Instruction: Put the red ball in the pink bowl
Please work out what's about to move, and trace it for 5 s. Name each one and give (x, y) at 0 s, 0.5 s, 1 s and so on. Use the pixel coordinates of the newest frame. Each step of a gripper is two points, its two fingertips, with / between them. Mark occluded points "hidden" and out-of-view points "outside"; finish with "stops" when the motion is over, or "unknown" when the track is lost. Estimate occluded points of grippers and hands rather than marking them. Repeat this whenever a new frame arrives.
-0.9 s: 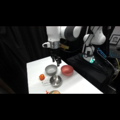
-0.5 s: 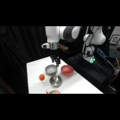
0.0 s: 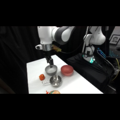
red-orange ball: (42, 77) (42, 77) (42, 77) (42, 77) (42, 77) (42, 78) (42, 77) (40, 74) (39, 69) (41, 63) (49, 61)
robot gripper: (51, 67)/(48, 63) (44, 69)/(42, 64) (43, 73)/(41, 68) (42, 77)/(40, 72) (43, 78)/(41, 74) (43, 78)/(42, 74) (43, 77)/(42, 75) (41, 74)/(40, 72) (40, 69)/(38, 67) (42, 63)/(41, 61) (50, 62)/(49, 60)

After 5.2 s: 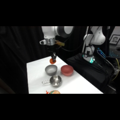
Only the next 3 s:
red-orange ball: (53, 61) (60, 62) (63, 64) (66, 65) (67, 67) (67, 68) (67, 68)
robot gripper: (54, 62)/(52, 60) (61, 62)/(59, 61) (65, 64)/(63, 62) (67, 65)/(65, 64) (68, 66)/(66, 64) (68, 65)/(65, 62) (68, 64)/(64, 61)

